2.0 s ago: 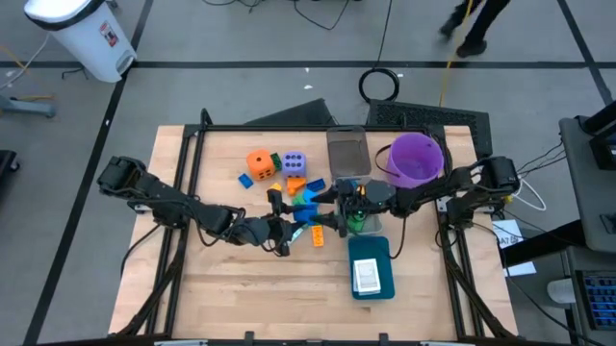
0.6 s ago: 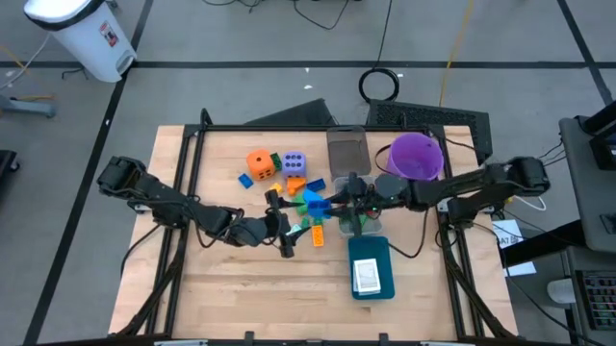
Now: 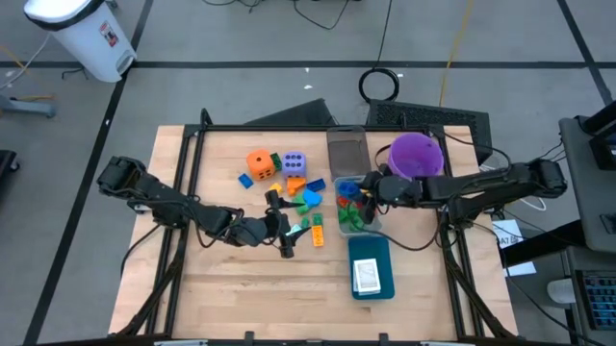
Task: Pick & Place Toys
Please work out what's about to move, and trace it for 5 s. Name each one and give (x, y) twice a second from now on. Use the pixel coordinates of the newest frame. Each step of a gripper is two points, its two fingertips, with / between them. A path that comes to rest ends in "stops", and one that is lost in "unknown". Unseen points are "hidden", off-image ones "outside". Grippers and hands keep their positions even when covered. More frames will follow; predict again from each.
pale turquoise block: (295, 232) (295, 232) (295, 232) (295, 232) (295, 232) (296, 233) (297, 228) (300, 218) (304, 214) stops
robot's left gripper: (306, 205)/(312, 226) (306, 205)/(312, 227) (306, 206)/(311, 227) (303, 213)/(308, 234) (294, 227)/(301, 243) (288, 232)/(294, 244) (294, 230)/(295, 238) (307, 209)/(308, 217) stops
robot's right gripper: (350, 193)/(353, 187) (348, 203)/(350, 197) (342, 204)/(347, 192) (339, 204)/(344, 188) (337, 204)/(343, 188) (337, 204)/(343, 187) (337, 204)/(342, 187) (330, 209)/(334, 193) (312, 218)/(313, 203) (304, 216)/(305, 204) (306, 214)/(306, 213)

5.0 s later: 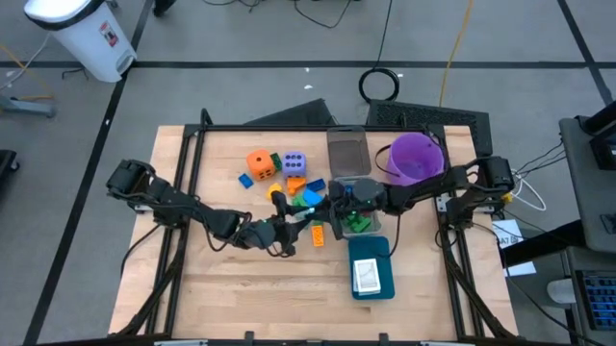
pale turquoise block: (304, 213) (326, 205) (352, 194) stops
green stepped block: (300, 203) (300, 203) (300, 203) (300, 203) (300, 203) (301, 205) hidden hidden hidden hidden (286, 226)
robot's left gripper: (310, 207)/(312, 219) (303, 199)/(308, 212) (298, 194)/(303, 206) (300, 195)/(305, 207) (301, 202)/(306, 214) (296, 192)/(307, 207) (297, 212)/(303, 226) (290, 211)/(291, 229) (290, 218)/(288, 235) (290, 215)/(294, 228) (280, 217)/(281, 231)
robot's right gripper: (306, 214)/(306, 213) (328, 206)/(328, 206) (357, 193)/(358, 192) (356, 189)/(359, 185) (347, 191)/(353, 180) stops

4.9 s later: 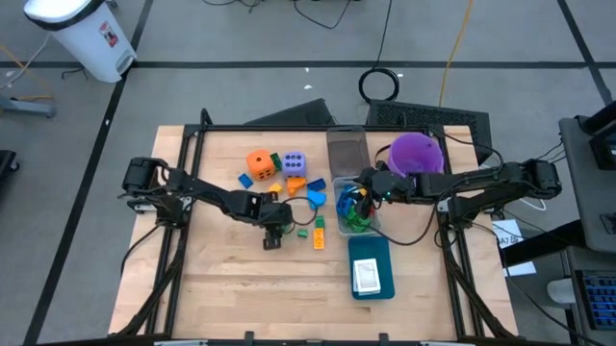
green stepped block: (286, 226) (287, 225) (299, 225) (308, 229) (311, 230) (311, 231) (316, 223) (326, 211) (350, 193) (359, 192) (361, 190)
robot's left gripper: (282, 218)/(283, 231) (279, 216)/(281, 228) (291, 216)/(293, 226) (308, 229)/(310, 239) (312, 230)/(313, 240) (312, 230)/(313, 241) (312, 210)/(315, 226) (303, 204)/(307, 222) (280, 180)/(286, 194) (277, 175)/(284, 188) (278, 176)/(285, 188)
robot's right gripper: (347, 192)/(353, 181) (347, 192)/(353, 181) (344, 194)/(349, 183) (329, 228)/(326, 215) (313, 236)/(310, 220) (311, 233)/(310, 227) (311, 232)/(310, 226) (328, 211)/(329, 203) (351, 193)/(354, 186) (357, 196)/(361, 187) (349, 194)/(355, 180)

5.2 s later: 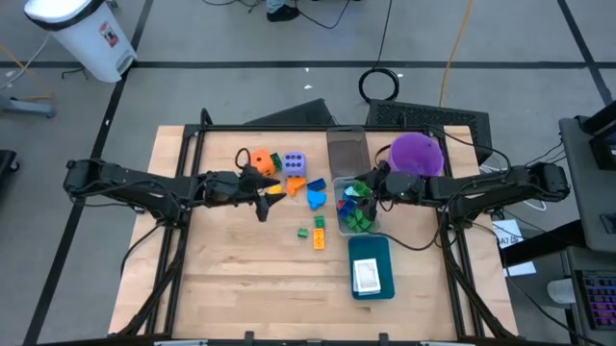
small green square brick: (302, 233) (302, 233) (302, 233) (304, 230) (307, 213) (309, 216) (309, 218) (308, 218) (308, 218) (307, 218) (325, 207)
robot's left gripper: (282, 182)/(287, 194) (299, 216)/(299, 231) (306, 227)/(304, 242) (306, 230)/(306, 236) (311, 212)/(311, 219) (312, 212)/(313, 220) (312, 215)/(312, 222) (312, 215)/(312, 223) (312, 215)/(312, 223) (314, 210)/(314, 223) (314, 219)/(310, 235)
robot's right gripper: (348, 194)/(354, 179) (345, 199)/(349, 184) (344, 199)/(349, 183) (344, 199)/(349, 183) (339, 212)/(339, 194) (322, 228)/(321, 209) (307, 229)/(309, 212) (307, 228)/(309, 215) (307, 226)/(309, 216) (308, 225)/(308, 218) (318, 209)/(321, 200)

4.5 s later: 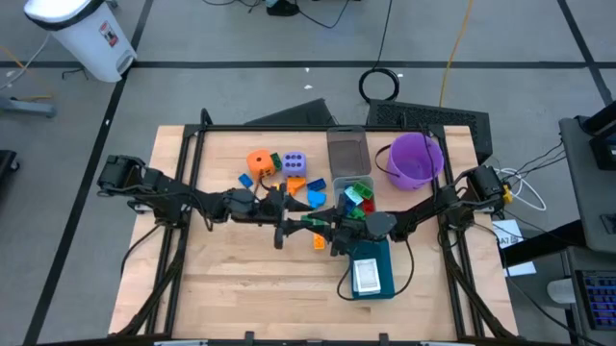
small green square brick: (307, 218) (325, 207) (343, 195) (347, 191) (341, 191) stops
orange-yellow rectangular brick: (319, 238) (319, 238) (319, 238) (319, 238) (319, 238) (319, 238) (320, 237) (327, 230) (328, 230) (325, 230) (311, 233)
robot's left gripper: (314, 210)/(314, 223) (314, 219)/(310, 235) (314, 221)/(311, 236) (313, 214)/(312, 230) (311, 204)/(313, 217) (315, 234)/(312, 254) (314, 248)/(313, 263) (308, 238)/(308, 253) (328, 225)/(329, 242) (325, 229)/(325, 245) (307, 230)/(307, 247)
robot's right gripper: (308, 225)/(308, 218) (318, 209)/(321, 200) (342, 198)/(345, 190) (345, 193)/(349, 185) (340, 193)/(347, 179) stops

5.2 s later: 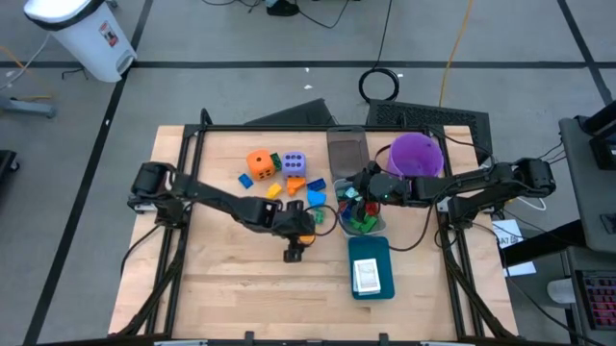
orange-yellow rectangular brick: (305, 237) hidden hidden (314, 218) (315, 221) (316, 222) (317, 222) (329, 220) (348, 216) (361, 218) (361, 224)
robot's left gripper: (311, 229)/(311, 246) (305, 229)/(304, 246) (303, 229)/(303, 242) (306, 224)/(307, 229) (315, 222)/(316, 228) stops
robot's right gripper: (339, 195)/(346, 180) (339, 195)/(346, 180) (339, 195)/(346, 180) (338, 199)/(344, 184) (324, 229)/(323, 211) (317, 229)/(316, 213) (316, 227)/(315, 222) (321, 224)/(321, 220) (351, 216)/(351, 212) (360, 219)/(361, 214) (351, 212)/(354, 198)

